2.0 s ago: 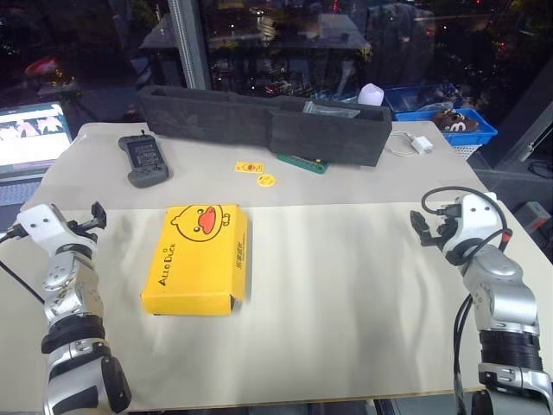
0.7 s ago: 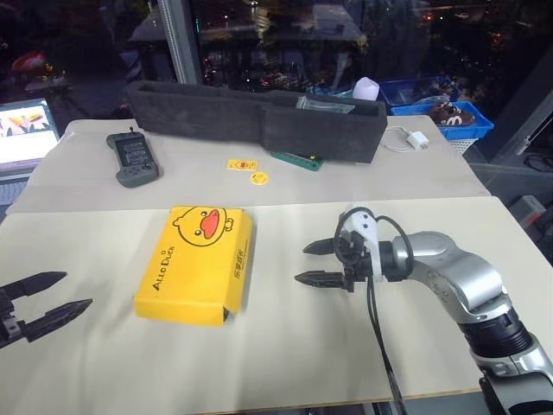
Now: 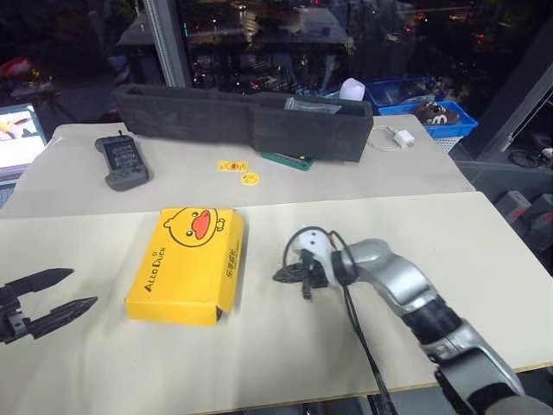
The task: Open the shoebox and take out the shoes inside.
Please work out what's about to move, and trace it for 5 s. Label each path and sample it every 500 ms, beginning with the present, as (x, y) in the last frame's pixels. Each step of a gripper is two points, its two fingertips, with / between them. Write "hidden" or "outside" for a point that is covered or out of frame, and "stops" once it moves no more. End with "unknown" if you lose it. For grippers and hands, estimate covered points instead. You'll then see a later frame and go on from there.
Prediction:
yellow shoebox: (188, 265) (184, 265) (180, 266) (191, 264) (229, 256) (226, 257) (190, 261) (175, 262) (166, 263) (157, 269) (150, 272)
left gripper: (74, 271)/(98, 298) (77, 268)/(101, 297) (73, 268)/(98, 297) (95, 250)/(128, 270) (165, 262)/(190, 284) (149, 271)/(175, 296) (79, 290)/(113, 317) outside outside outside outside
right gripper: (272, 278)/(276, 274) (235, 242)/(238, 239) (260, 263)/(262, 259) (265, 262)/(268, 258) (298, 251)/(301, 247) (275, 258)/(276, 254) (232, 259)/(233, 254) (206, 247)/(207, 243) (183, 238)/(185, 233) (143, 232)/(143, 224) (146, 249)/(139, 227)

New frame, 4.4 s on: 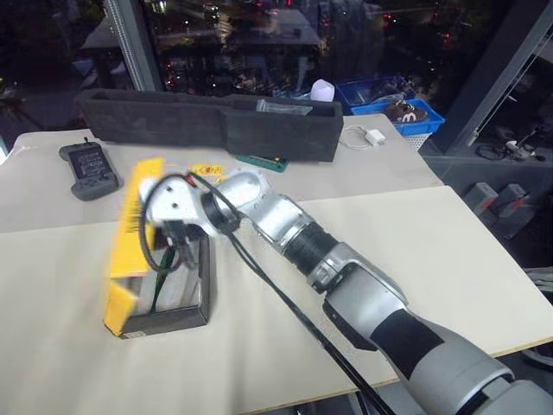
yellow shoebox: (158, 268) (151, 271) (144, 274) (138, 277) (140, 277) (140, 278) (140, 275) (142, 265) (148, 261) (157, 262) (155, 263)
green shoe with white sole: (177, 275) (176, 275) (174, 275) (173, 275) (173, 275) (173, 275) (172, 273) (169, 263) (166, 244) (187, 219) (252, 218)
green shoe with white sole: (152, 275) (151, 274) (150, 274) (149, 273) (151, 272) (152, 272) (151, 269) (149, 252) (158, 251) (174, 260) (171, 260)
left gripper: outside outside outside (67, 258)/(103, 284) (61, 279)/(97, 306) (61, 277)/(98, 305) (67, 270)/(104, 298) (80, 264)/(114, 292) (92, 258)/(125, 288) (96, 257)/(128, 286) (111, 254)/(139, 284)
right gripper: (143, 229)/(144, 224) (145, 245)/(140, 226) (148, 262)/(136, 228) (163, 283)/(140, 235) (175, 292)/(144, 256) (175, 291)/(156, 273) (173, 285)/(165, 277) (172, 267)/(171, 255) (171, 245)/(174, 233) (191, 216)/(196, 202) (246, 224)/(252, 212)

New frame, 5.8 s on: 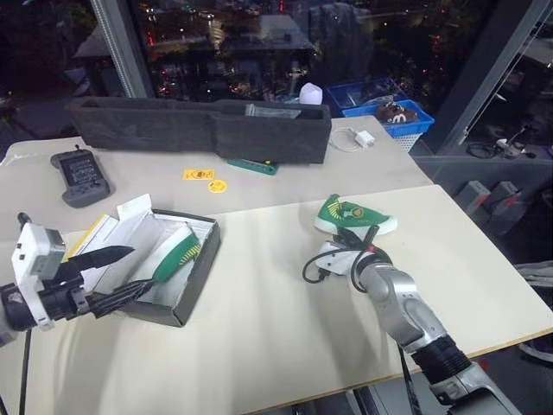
yellow shoebox: (151, 265) (149, 265) (146, 265) (144, 264) (149, 260) (151, 259) (147, 265) (158, 261) (162, 260) (162, 260) (168, 258)
green shoe with white sole: (354, 218) (350, 227) (355, 227) (359, 227) (359, 227) (358, 227) (357, 227) (364, 229) (369, 226) stops
green shoe with white sole: (166, 259) (163, 261) (161, 263) (161, 264) (165, 262) (156, 253) (124, 238) (186, 166) (285, 178) (319, 239) (324, 269)
left gripper: (135, 249)/(156, 280) (126, 252)/(150, 284) (90, 262)/(119, 290) (64, 271)/(99, 296) (67, 271)/(103, 295) (76, 268)/(111, 292) (88, 266)/(122, 291) (100, 260)/(132, 285) (114, 253)/(143, 279) (123, 251)/(150, 277) (129, 252)/(154, 279)
right gripper: (333, 236)/(340, 227) (302, 265)/(321, 238) (238, 269)/(231, 235) (190, 271)/(163, 236) (186, 275)/(160, 244) (178, 262)/(162, 243) (146, 236)/(143, 228) (201, 169)/(203, 163) (291, 185)/(295, 181) (322, 243)/(325, 239) (326, 271)/(330, 267)

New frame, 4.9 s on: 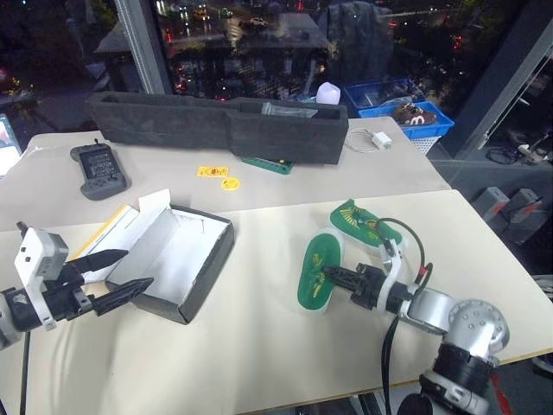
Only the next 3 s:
yellow shoebox: (164, 259) (181, 252) (178, 255) stops
green shoe with white sole: (368, 225) (380, 227) (385, 223) (385, 223) (382, 222) (384, 223) (378, 220)
green shoe with white sole: (321, 271) (338, 264) (348, 241) (352, 241) (348, 241) (349, 241) (344, 239)
left gripper: (129, 252)/(155, 278) (129, 252)/(151, 281) (137, 251)/(160, 278) (137, 255)/(160, 282) (122, 248)/(151, 270) (55, 238)/(100, 238) (14, 259)/(62, 252)
right gripper: (323, 272)/(327, 269) (338, 265)/(341, 262) (347, 242)/(350, 239) (351, 241)/(353, 238) (362, 211)/(371, 203) (409, 193)/(434, 188) (424, 241)/(454, 236)

